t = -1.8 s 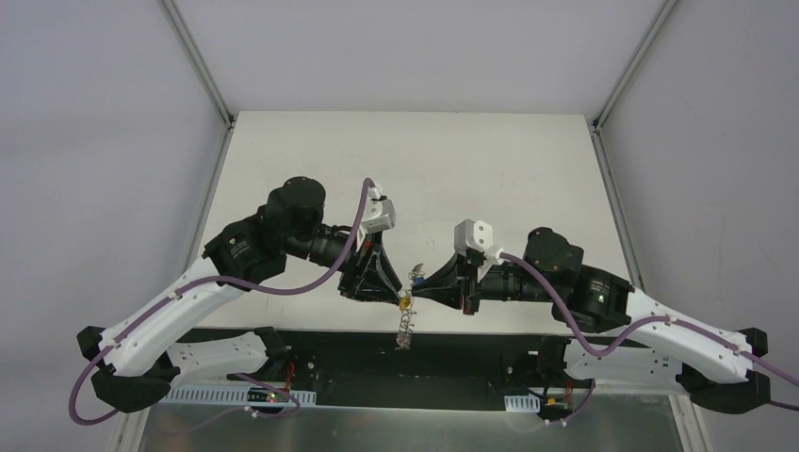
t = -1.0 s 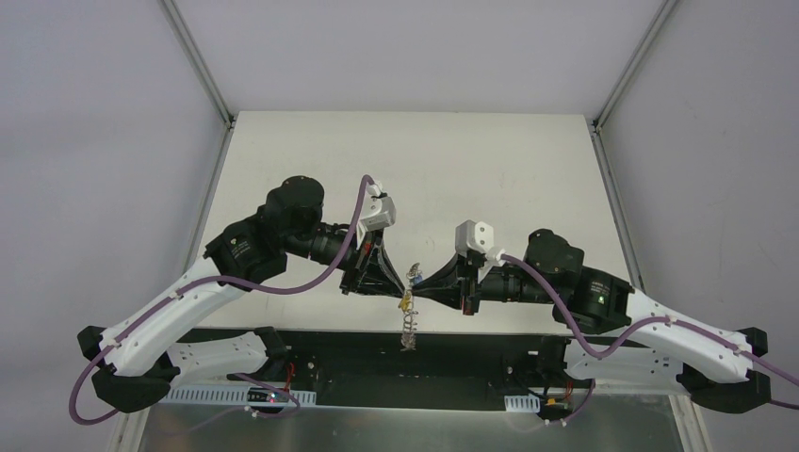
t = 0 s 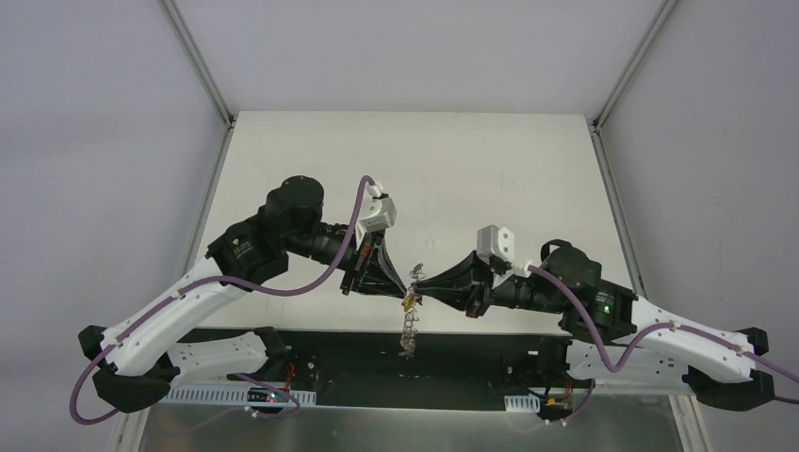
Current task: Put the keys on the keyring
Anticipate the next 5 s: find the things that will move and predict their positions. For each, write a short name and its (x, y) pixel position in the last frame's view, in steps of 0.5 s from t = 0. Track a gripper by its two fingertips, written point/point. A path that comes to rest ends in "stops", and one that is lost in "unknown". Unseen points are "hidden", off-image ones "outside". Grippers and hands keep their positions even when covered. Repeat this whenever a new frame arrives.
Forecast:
robot's left gripper: (408, 293)/(408, 294) (409, 296)/(408, 297) (408, 298)/(408, 299) (400, 288)/(399, 291) (387, 263)/(385, 276) (388, 263)/(384, 281) (395, 267)/(390, 283) (395, 278)/(393, 284) (397, 283)/(396, 284) (397, 286)/(396, 287) (407, 285)/(406, 286)

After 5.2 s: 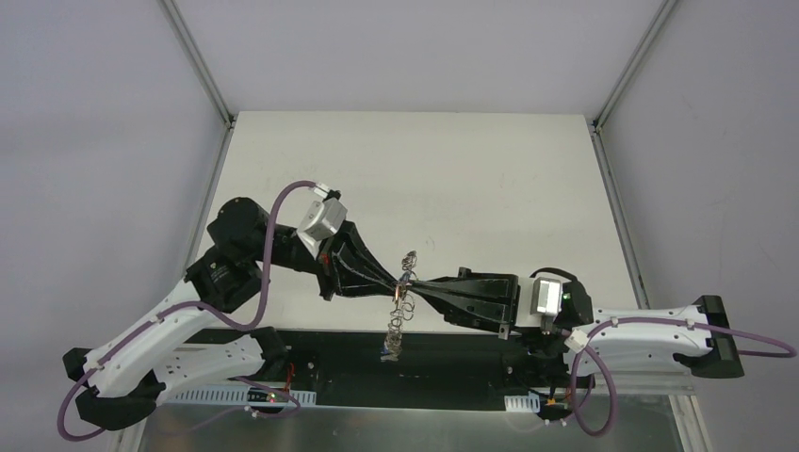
robot's left gripper: (401, 286)/(400, 290) (385, 270)/(379, 291) (400, 259)/(395, 280) (402, 263)/(397, 279) (400, 275)/(399, 277) (401, 271)/(401, 273) (402, 273)/(402, 274) (410, 279)/(410, 280) (408, 289)/(408, 290) stops
robot's right gripper: (411, 283)/(411, 283) (418, 278)/(418, 277) (408, 280)/(409, 279) (405, 280)/(405, 280) (403, 279)/(403, 278) (406, 275)/(408, 270) (418, 267)/(422, 249) (419, 282)/(423, 266) (419, 284)/(422, 272) (411, 292)/(413, 280) (403, 292)/(405, 282)

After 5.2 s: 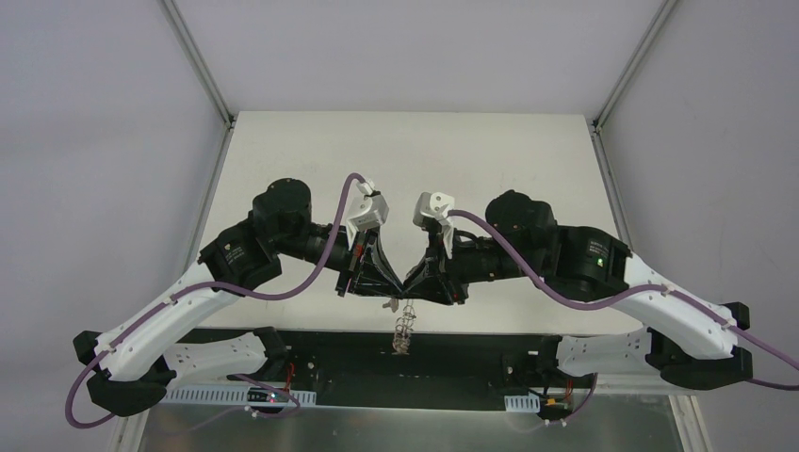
large metal keyring with keys: (404, 313) (402, 321) (410, 316) (413, 309) (413, 311) (414, 309) (415, 305) stops
robot's left gripper: (407, 293)/(407, 294) (405, 296)/(405, 297) (399, 288)/(396, 300) (404, 272)/(400, 290) (411, 271)/(407, 285) (411, 275)/(408, 286) (411, 281)/(411, 282) (411, 282)/(411, 283) (409, 284)/(409, 285) (409, 284)/(408, 285) (398, 279)/(392, 297)
robot's right gripper: (403, 291)/(404, 285) (403, 292)/(403, 292) (412, 291)/(412, 291) (416, 283)/(416, 283) (416, 282)/(416, 282) (416, 280)/(416, 280) stops

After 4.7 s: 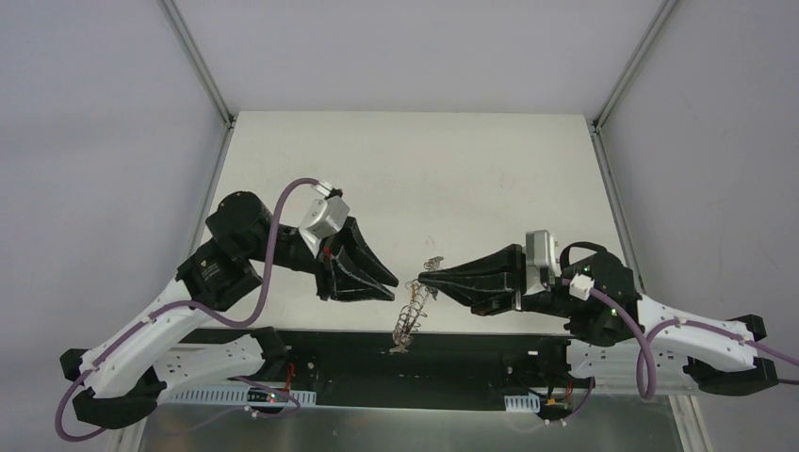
large metal keyring with keys: (417, 303) (412, 301) (412, 303) (410, 304) (410, 306) (409, 310) (406, 317) (402, 332) (403, 336) (398, 335) (398, 332)
robot's left gripper: (400, 283)/(396, 294) (403, 278)/(397, 295) (406, 274)/(402, 291) (412, 274)/(409, 285) (412, 279)/(412, 281) (412, 278)/(411, 280) (401, 294)/(401, 295) (399, 309)/(398, 310) stops
robot's right gripper: (420, 275)/(420, 275) (416, 273)/(416, 273) (412, 275)/(412, 275) (411, 276)/(411, 276) (411, 274)/(412, 274) (415, 270)/(415, 270) (432, 281)/(436, 262) (422, 324)/(421, 303) (410, 322)/(409, 304) (402, 317)/(403, 302) (401, 310)/(401, 309)

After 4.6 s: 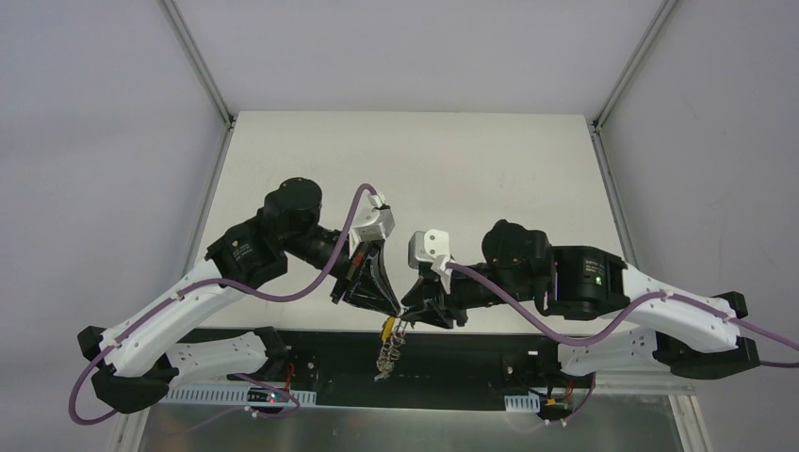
large metal keyring with keys: (396, 336) (399, 331) (403, 325) (407, 319) (410, 313) (410, 314) (408, 318) (408, 312) (406, 304) (409, 303) (413, 296)
robot's left gripper: (401, 312)/(401, 313) (401, 312)/(400, 312) (400, 302)/(398, 308) (403, 295)/(401, 303) (403, 291)/(401, 301) (403, 295)/(402, 298) (400, 300)/(400, 302) (400, 298)/(399, 300) (401, 296)/(400, 297) (402, 293)/(402, 295) (403, 287)/(401, 292)
robot's right gripper: (401, 315)/(401, 303) (401, 309)/(401, 309) (408, 299)/(408, 298) (410, 291)/(410, 291) (409, 292)/(409, 292) (409, 291)/(409, 291) (407, 292)/(407, 291) (408, 287)/(408, 286) (405, 276)/(405, 275) stops

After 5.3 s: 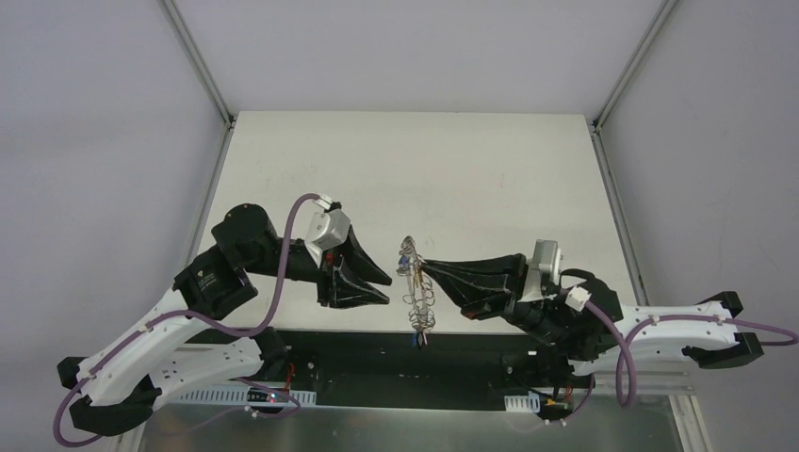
large metal keyring with keys: (416, 290) (440, 292) (443, 314) (428, 339) (418, 362) (405, 356) (407, 336) (415, 316) (423, 295) (408, 226) (417, 220)
robot's left gripper: (393, 282)/(391, 298) (386, 267)/(382, 307) (386, 264)/(379, 312) (392, 271)/(381, 325) (403, 283)/(381, 338) (410, 317)/(375, 364) (415, 330)/(391, 357) (407, 341)/(406, 342) (427, 301)/(427, 303) (410, 224)/(411, 225) (428, 214)/(429, 214)
robot's right gripper: (423, 263)/(424, 262) (449, 259)/(449, 258) (444, 292)/(444, 292) (425, 316)/(425, 316) (417, 346)/(417, 346) (400, 336)/(400, 335) (396, 328)/(396, 328) (417, 314)/(417, 313) (445, 283)/(453, 263) (452, 246)/(482, 231) (445, 253)/(479, 241)

